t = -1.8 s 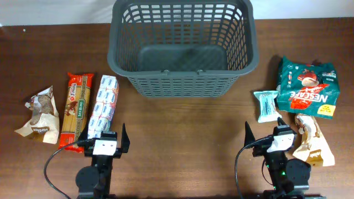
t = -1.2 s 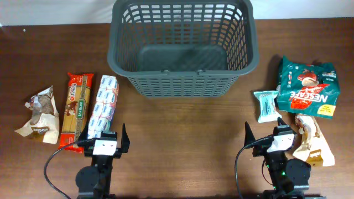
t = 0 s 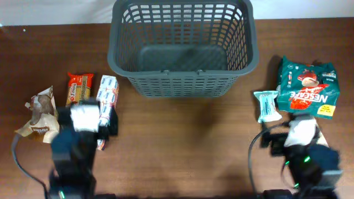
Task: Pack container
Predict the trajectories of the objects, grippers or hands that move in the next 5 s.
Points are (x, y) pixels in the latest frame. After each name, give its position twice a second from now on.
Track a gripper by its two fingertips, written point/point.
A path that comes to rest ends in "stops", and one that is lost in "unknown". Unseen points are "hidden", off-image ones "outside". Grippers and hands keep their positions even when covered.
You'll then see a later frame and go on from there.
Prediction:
green Nescafe bag: (308, 88) (308, 88) (308, 88) (308, 88) (308, 88) (312, 83) (316, 75) (332, 60) (264, 38) (195, 41) (195, 47)
robot's left gripper: (75, 101)/(109, 102) (74, 70)/(105, 71) (81, 76)/(110, 77) stops
robot's right gripper: (265, 118)/(300, 115) (289, 88)/(330, 89) (306, 70)/(338, 80) (280, 78)/(307, 81) (279, 82)/(305, 82) (295, 82)/(297, 82) (296, 80)/(298, 80) (330, 34)/(332, 34) (250, 13)/(252, 12) (192, 32)/(193, 31) (185, 50)/(186, 49)

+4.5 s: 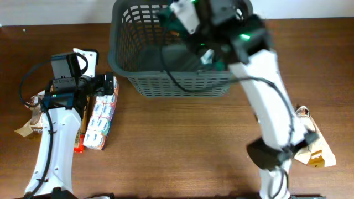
green Nescafe bag: (195, 41) (195, 47) (196, 53) (196, 58) stops
beige and brown snack pouch: (313, 142) hidden hidden hidden hidden hidden (313, 142) (311, 134) (301, 99) (290, 63) (263, 44)
robot's right gripper: (192, 32)/(193, 31) (185, 50)/(186, 49) (188, 57)/(197, 47) (217, 17)/(245, 0) (328, 47)/outside (308, 113)/(333, 116) (299, 131)/(320, 134) (303, 135)/(315, 137) (310, 129)/(311, 129) (341, 38)/(341, 38) (231, 16)/(231, 16)

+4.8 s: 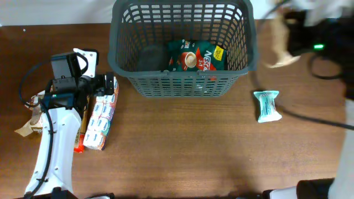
beige and brown snack pouch: (284, 42) (232, 46) (201, 55) (202, 62) stops
small mint green packet: (268, 106) (268, 106) (268, 106) (268, 106) (268, 106) (268, 106) (275, 96) (281, 63) (237, 21) (189, 35) (193, 41)
robot's right gripper: (272, 18)/(272, 18) (206, 27)/(206, 27) (197, 51)/(206, 41) (294, 9)/(316, 2) (297, 85)/(315, 88) (262, 103)/(279, 104) (265, 106)/(266, 106) (303, 40)/(303, 40) (220, 14)/(220, 14) (191, 36)/(191, 36) (192, 41)/(196, 38)

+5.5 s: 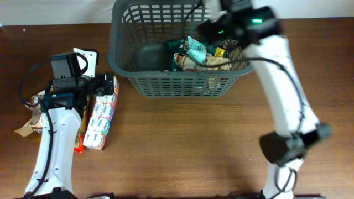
Kleenex tissue multipack: (102, 112) (102, 112) (102, 112) (102, 111) (102, 111) (113, 96) (140, 61) (167, 27) (173, 27) (173, 36) (174, 39)
robot's left gripper: (82, 76)/(110, 78) (82, 76)/(110, 78) (82, 76)/(110, 77) (79, 100)/(106, 97) (92, 113)/(114, 111) (102, 108)/(107, 108) (66, 27)/(73, 29) (163, 7)/(166, 15) (178, 31)/(181, 44) outside/(166, 24) (28, 29)/(69, 44)
robot's right gripper: (206, 32)/(230, 18) (337, 25)/outside (329, 54)/outside stops

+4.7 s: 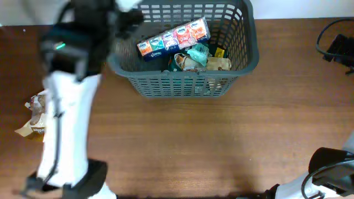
small mint green packet: (198, 53) (198, 53) (198, 53) (198, 53) (198, 53) (198, 53) (198, 54) (199, 56) (205, 55) (208, 54) (208, 54)
orange spaghetti packet: hidden (76, 112) (76, 112) (76, 111) (69, 92) (67, 36) (112, 32) (173, 48) (178, 56) (174, 59) (174, 59)
robot's left gripper: outside/(133, 10) (31, 80)/(66, 84) (59, 107)/(83, 107) (73, 115)/(86, 115) (75, 101)/(76, 101) (60, 8)/(62, 8) (177, 12)/(177, 14) (182, 43)/(182, 48) (151, 8)/(164, 39) (7, 23)/(56, 49) (31, 111)/(57, 109)

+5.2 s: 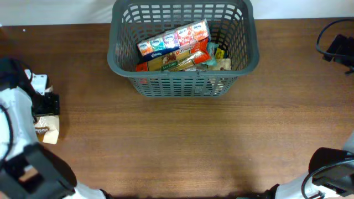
beige and brown snack pouch: (41, 117) (40, 117) (34, 119) (32, 119) (43, 112) (49, 108) (48, 107) (48, 107) (49, 106) (48, 91) (47, 42)
robot's left gripper: (33, 113)/(57, 111) (38, 122)/(59, 121) (33, 123)/(53, 122) (35, 124)/(52, 123) (47, 117)/(65, 117) (48, 101)/(66, 101) (33, 100)/(55, 98) (33, 98)/(55, 95) (46, 107)/(64, 104) (51, 91)/(52, 91) (75, 7)/(77, 8)

